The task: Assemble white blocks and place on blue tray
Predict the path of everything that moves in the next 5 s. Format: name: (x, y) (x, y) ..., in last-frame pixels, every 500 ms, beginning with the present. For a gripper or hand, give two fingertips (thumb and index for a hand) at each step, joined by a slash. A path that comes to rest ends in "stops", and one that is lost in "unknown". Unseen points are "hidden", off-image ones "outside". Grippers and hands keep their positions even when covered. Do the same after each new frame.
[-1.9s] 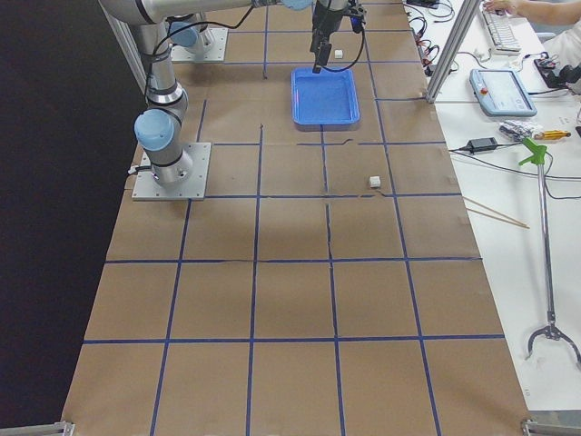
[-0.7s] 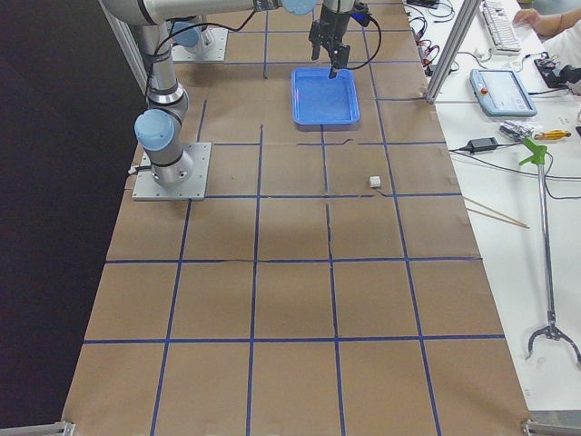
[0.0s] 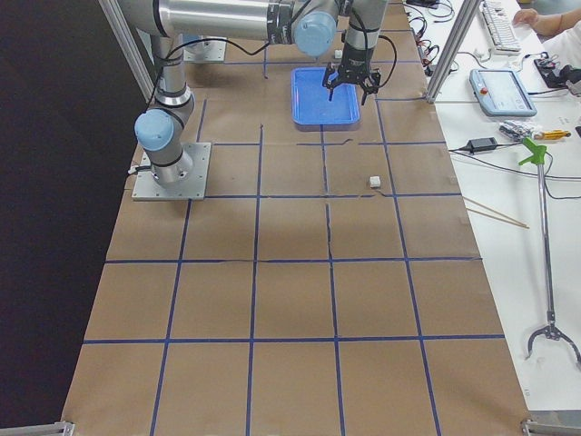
white block: (339, 54) hidden hidden (339, 55) (340, 59) (332, 73) (319, 92) stops
robot's left gripper: (326, 25)/(327, 37) (338, 40)/(340, 52) (336, 48)/(338, 59) (337, 51)/(338, 56) (342, 51)/(340, 55) (329, 78)/(324, 82) (323, 92)/(315, 93) (322, 93)/(314, 93) (322, 93)/(313, 93) (327, 78)/(307, 79) (323, 40)/(300, 42)
robot's right gripper: (331, 98)/(361, 102) (347, 129)/(375, 131) (357, 154)/(384, 154) (364, 172)/(389, 171) (363, 181)/(388, 180) (361, 182)/(385, 181) (361, 181)/(385, 180) (360, 180)/(383, 178) (362, 179)/(381, 178) (367, 179)/(377, 178) (371, 173)/(381, 172)

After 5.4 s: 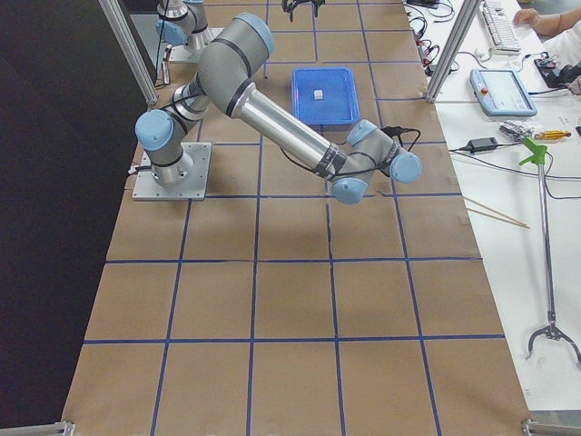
robot's left gripper: (315, 18)/(293, 23) outside/(304, 7) outside/(316, 1) outside outside stops
robot's right gripper: (371, 153)/(380, 152) (356, 119)/(365, 118) (343, 103)/(351, 102) (329, 95)/(338, 95) (320, 97)/(328, 97) (314, 98)/(322, 98) stops

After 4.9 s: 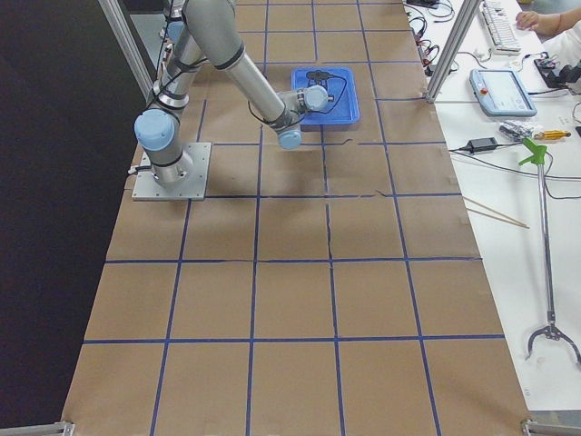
human hand: (520, 23)/(517, 26) (519, 21)/(514, 24) (518, 17)/(513, 19) (518, 11)/(513, 10) stops
robot's right gripper: (312, 97)/(320, 97) (312, 97)/(320, 97) (312, 97)/(320, 98) (313, 97)/(320, 98) (312, 98)/(320, 98) (308, 98)/(324, 99) (311, 94)/(331, 98) (321, 90)/(340, 97) (320, 94)/(339, 104) (324, 94)/(340, 108) (318, 87)/(326, 105)

